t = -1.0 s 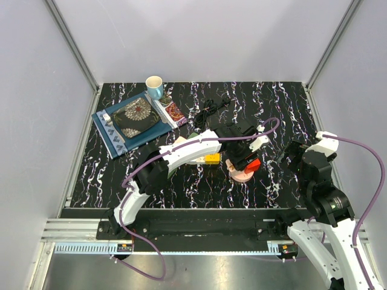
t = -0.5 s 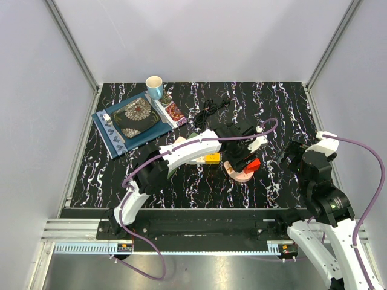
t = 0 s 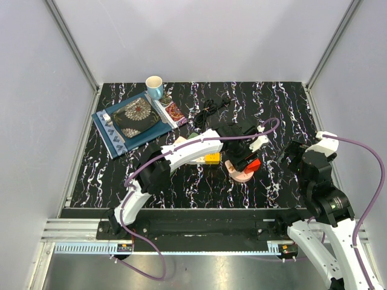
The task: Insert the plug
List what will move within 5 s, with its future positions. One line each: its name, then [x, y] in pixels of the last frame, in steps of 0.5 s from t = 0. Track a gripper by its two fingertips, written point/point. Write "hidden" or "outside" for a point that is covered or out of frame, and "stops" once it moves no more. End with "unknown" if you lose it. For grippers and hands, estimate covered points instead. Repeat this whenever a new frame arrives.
left gripper: [237, 169]/[230, 158] [240, 169]/[234, 157] [238, 171]/[233, 159] [238, 171]/[234, 159] [235, 174]/[233, 159] [233, 175]/[231, 158] [231, 175]/[230, 157] [232, 174]/[230, 156] [233, 164]/[231, 146] [205, 130]/[203, 110] [162, 112]/[152, 91]
right gripper: [279, 161]/[284, 164] [279, 161]/[284, 164] [278, 160]/[283, 164] [276, 160]/[284, 166] [273, 162]/[281, 168] [272, 163]/[281, 169] [271, 162]/[281, 168] [271, 160]/[281, 167] [272, 162]/[282, 168] [272, 161]/[282, 167] [271, 159]/[282, 165]

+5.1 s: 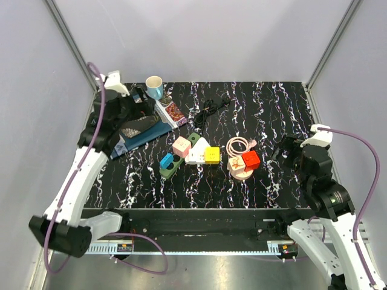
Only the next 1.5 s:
left gripper: [152, 110]/[140, 89] [124, 131]/[114, 112] [113, 142]/[104, 124] [112, 143]/[102, 125]
right gripper: [271, 158]/[282, 164] [280, 158]/[292, 166] [285, 160]/[298, 169] [286, 162]/[299, 171]

